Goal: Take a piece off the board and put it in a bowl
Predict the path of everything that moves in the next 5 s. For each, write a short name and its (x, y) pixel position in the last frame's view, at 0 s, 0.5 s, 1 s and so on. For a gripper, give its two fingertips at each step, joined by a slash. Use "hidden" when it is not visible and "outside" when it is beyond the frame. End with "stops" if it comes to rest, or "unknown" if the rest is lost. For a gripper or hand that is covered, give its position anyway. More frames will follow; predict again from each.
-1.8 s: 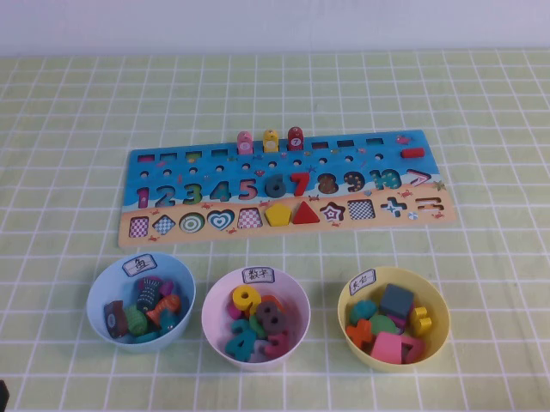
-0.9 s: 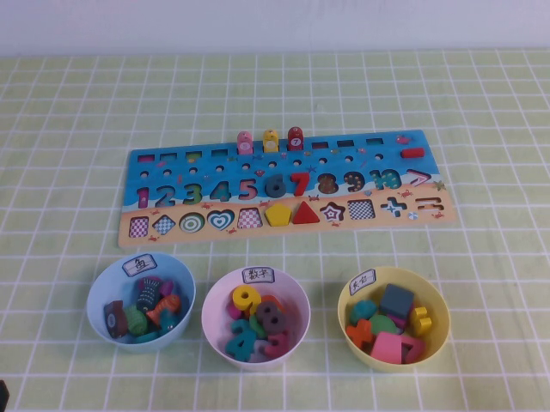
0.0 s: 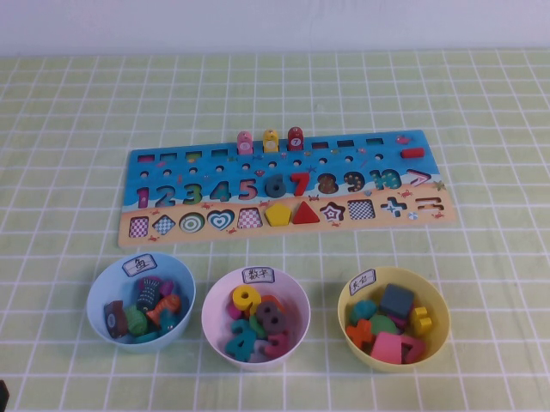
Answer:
robot's right gripper: outside outside outside (425, 136)/(425, 136) (393, 157)/(417, 147) (391, 133)/(423, 123) (394, 152)/(426, 143) (399, 151)/(430, 143) (401, 149)/(429, 143) (396, 153)/(423, 148) (403, 158)/(426, 153)

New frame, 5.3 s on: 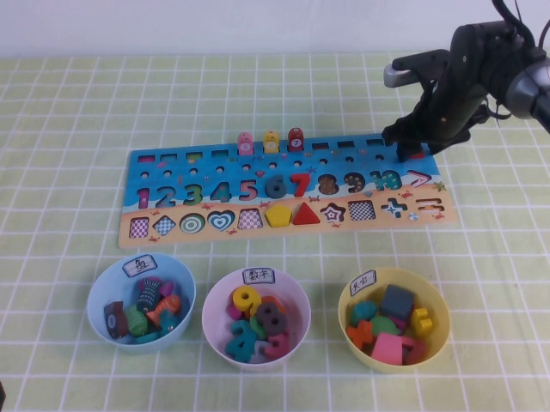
red minus-sign piece: (414, 154) (416, 155) (423, 126) (432, 85) hidden hidden hidden hidden (385, 321) stops
robot's right gripper: (403, 160)/(429, 154) (404, 157)/(423, 153) (407, 145)/(426, 141) (414, 83)/(435, 77) (468, 151)/(491, 143) (390, 284)/(408, 267) (376, 324)/(393, 309) (359, 309)/(387, 284) (433, 262)/(435, 260) (525, 254)/(526, 253) outside

